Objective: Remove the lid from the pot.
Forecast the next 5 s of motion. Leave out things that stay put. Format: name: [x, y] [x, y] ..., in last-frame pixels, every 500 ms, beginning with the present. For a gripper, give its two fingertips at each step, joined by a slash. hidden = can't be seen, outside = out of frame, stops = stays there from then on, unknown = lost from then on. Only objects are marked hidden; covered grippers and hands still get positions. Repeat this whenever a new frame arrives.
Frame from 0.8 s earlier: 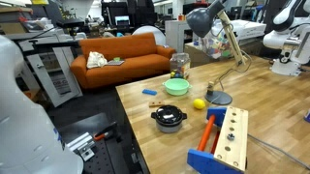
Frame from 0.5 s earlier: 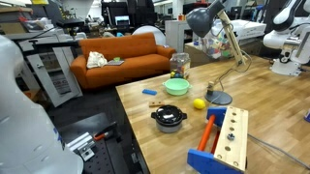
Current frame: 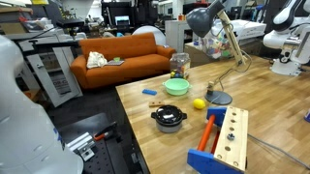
gripper: [155, 18]/[144, 21] [159, 32]/[147, 32] [160, 31]/[149, 31] [163, 54]/[153, 50] [164, 61]/[153, 56] [167, 62]/[156, 57] [168, 83]/[160, 74] [168, 86]/[160, 76] [169, 93]/[161, 83] [171, 110]/[164, 99] [171, 115]/[165, 104]

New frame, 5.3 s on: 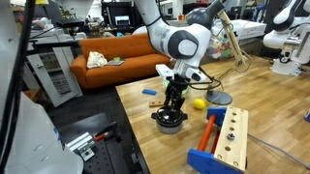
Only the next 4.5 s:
black pot lid: [170, 115] [169, 115] [168, 105] [166, 93] [154, 87] [147, 92] [139, 100] [135, 108] [139, 112] [143, 114]
gripper: [170, 115]/[166, 106] [169, 113]/[167, 109] [170, 111]/[168, 107] [167, 92]/[165, 89] [155, 85]/[152, 83] [149, 91]/[145, 88] [141, 98]/[137, 95] [135, 106]/[132, 103] [141, 110]/[137, 107] [146, 113]/[141, 108]

